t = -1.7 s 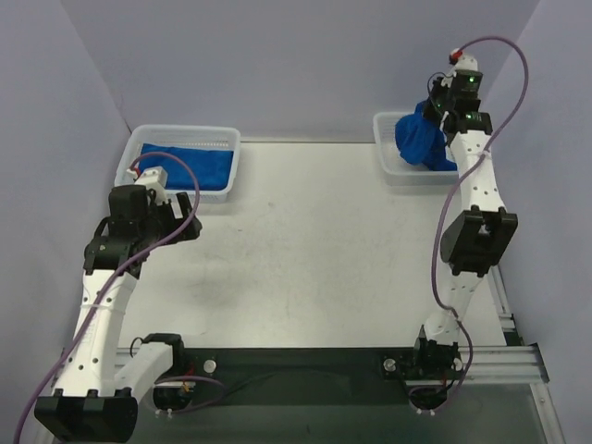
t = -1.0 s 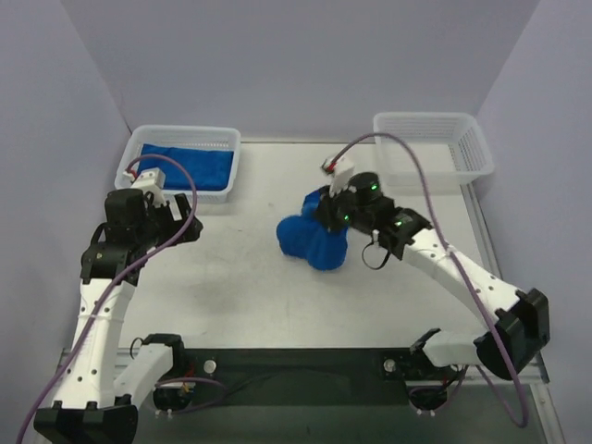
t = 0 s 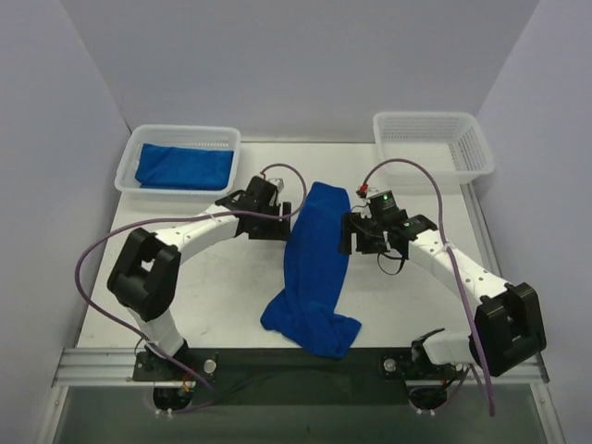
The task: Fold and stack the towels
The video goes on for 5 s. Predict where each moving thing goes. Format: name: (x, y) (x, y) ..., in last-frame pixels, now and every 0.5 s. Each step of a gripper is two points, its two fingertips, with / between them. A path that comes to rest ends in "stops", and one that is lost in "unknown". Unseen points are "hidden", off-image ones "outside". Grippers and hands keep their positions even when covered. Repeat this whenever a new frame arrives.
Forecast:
blue towel: (314, 276) (309, 281) (304, 286) (295, 292) (286, 291) (278, 290) (278, 290) (283, 287) (308, 271) (299, 278) (295, 281)
robot's left gripper: (268, 237)/(291, 237) (286, 249)/(295, 250) (286, 250)/(286, 250) (248, 295)/(252, 295) (197, 272)/(215, 261) (190, 243)/(208, 237) (200, 247)/(210, 245) (221, 223)/(221, 223) (277, 168)/(277, 168) (223, 277)/(223, 277) (227, 281)/(227, 281)
robot's right gripper: (339, 251)/(360, 248) (339, 256)/(360, 255) (342, 258)/(363, 257) (337, 257)/(358, 254) (325, 257)/(345, 251) (324, 258)/(343, 252) (325, 261)/(345, 254) (329, 261)/(349, 255) (356, 245)/(379, 243) (341, 236)/(362, 231) (294, 216)/(308, 207)

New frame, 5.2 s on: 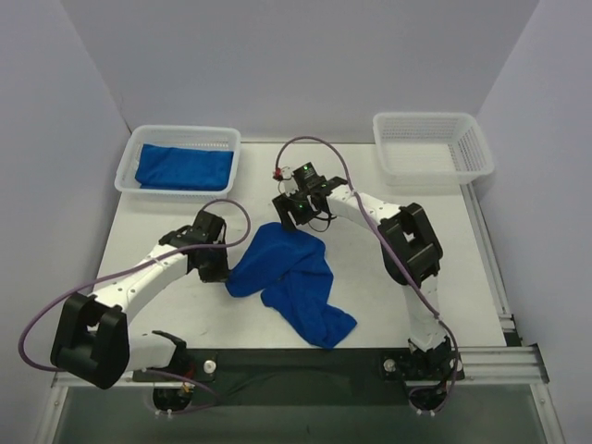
blue towel: (295, 281) (295, 281) (303, 280) (302, 288) (305, 294) (308, 299) (309, 298) (309, 298) (309, 298) (307, 279) (303, 244)
robot's left gripper: (227, 279)/(227, 279) (226, 282)/(226, 282) (233, 267)/(233, 267) (238, 277)/(238, 277) (239, 278)/(239, 278) (239, 281)/(239, 281) (241, 283)/(241, 283) (242, 283)/(242, 283) (242, 285)/(242, 285) (241, 287)/(241, 287) (238, 214)/(238, 214)
robot's right gripper: (284, 228)/(295, 219) (285, 230)/(286, 229) (323, 221)/(323, 220) (327, 270)/(341, 264) (309, 215)/(320, 208) (329, 271)/(342, 263) (322, 246)/(335, 240) (318, 249)/(325, 244) (313, 252)/(320, 246) (316, 250)/(316, 250) (336, 193)/(336, 193)

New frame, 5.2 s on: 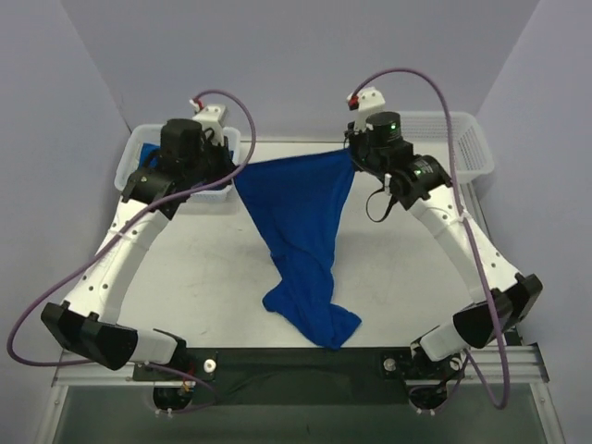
blue towel: (302, 233) (297, 181) (250, 168) (148, 246) (238, 273) (266, 287) stops
robot's left gripper: (234, 170)/(234, 170) (202, 75)/(202, 75) (137, 83)/(137, 83) (161, 93)/(161, 93) (315, 198)/(315, 198) (327, 242)/(327, 242) (325, 227)/(325, 227) (323, 225)/(323, 225) stops
robot's right gripper: (350, 147)/(350, 147) (371, 79)/(371, 79) (437, 79)/(437, 79) (387, 119)/(399, 112) (346, 231)/(369, 223) (345, 268)/(359, 263) (311, 295)/(322, 291) (310, 293)/(320, 290) (316, 301)/(325, 298) (317, 296)/(325, 294) (321, 296)/(326, 294)

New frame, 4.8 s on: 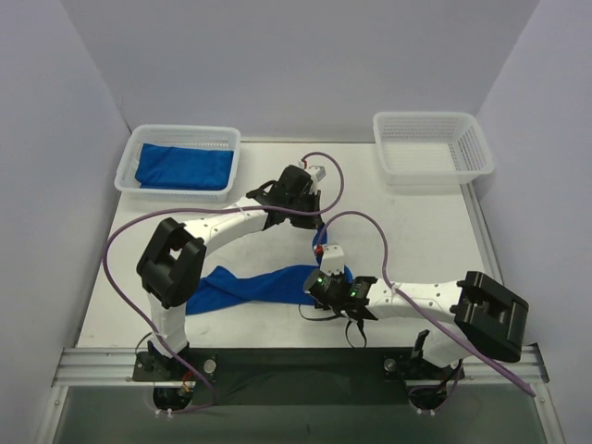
blue towel: (265, 285) (264, 282) (269, 260) (286, 216) (294, 186) (260, 179) (138, 239) (243, 272) (266, 276) stops
robot's left gripper: (322, 224)/(322, 224) (319, 221)/(319, 221) (284, 173)/(284, 173) (255, 78)/(255, 78) (240, 61)/(240, 61) (166, 98)/(166, 98) (173, 88)/(173, 88) (330, 224)/(330, 224) (343, 227)/(343, 227) (326, 210)/(326, 210) (311, 214)/(311, 214)
robot's right gripper: (319, 296)/(326, 295) (324, 293)/(324, 293) (332, 238)/(332, 238) (374, 136)/(374, 136) (394, 89)/(394, 89) (464, 120)/(464, 120) (412, 127)/(416, 123) (354, 233)/(373, 227) (341, 279)/(356, 276) (312, 278)/(325, 277) (326, 259)/(338, 262)

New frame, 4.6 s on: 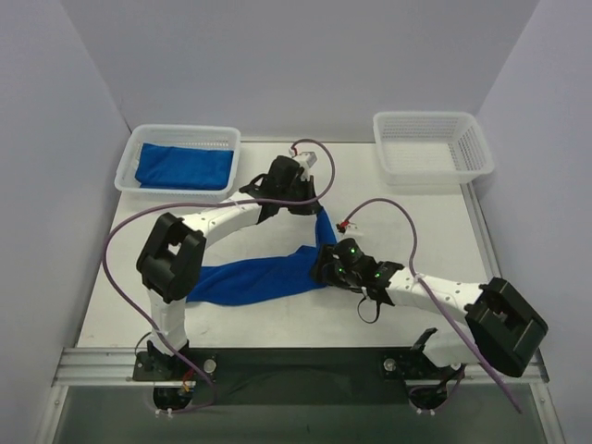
robot's left gripper: (322, 208)/(322, 208) (310, 216)/(310, 216) (313, 210)/(313, 210) (314, 209)/(314, 209) (314, 210)/(314, 210) (314, 209)/(314, 209) (313, 211)/(313, 211) (313, 211)/(313, 211) (312, 212)/(312, 212) (312, 212)/(312, 212) (306, 208)/(306, 208)
robot's right gripper: (311, 275)/(324, 275) (327, 255)/(339, 257) (322, 259)/(331, 260) (326, 260)/(335, 264) (324, 255)/(332, 263) (324, 258)/(331, 268) (334, 263)/(336, 266) (336, 259)/(337, 261) stops

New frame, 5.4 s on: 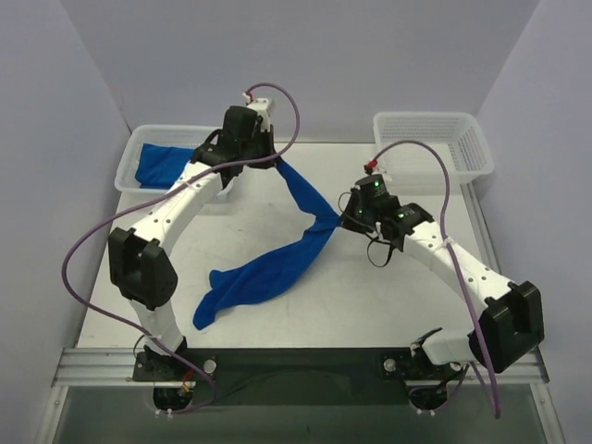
blue towel: (272, 256) (290, 180) (298, 164) (302, 179) (305, 197) (318, 213) (321, 173) (303, 184) (317, 223) (317, 248) (321, 212)
robot's left gripper: (276, 156)/(276, 156) (241, 76)/(241, 76) (223, 73)/(223, 73) (197, 88)/(197, 88) (200, 71)/(200, 71) (245, 100)/(245, 100) (240, 94)/(240, 94) (194, 113)/(194, 113) (230, 86)/(230, 86) (259, 145)/(259, 145) (265, 121)/(265, 121)
robot's right gripper: (339, 222)/(339, 222) (369, 137)/(369, 137) (398, 101)/(398, 101) (430, 105)/(430, 105) (431, 92)/(431, 92) (391, 94)/(391, 94) (406, 93)/(406, 93) (440, 120)/(440, 120) (403, 78)/(403, 78) (366, 132)/(366, 132) (376, 118)/(376, 118)

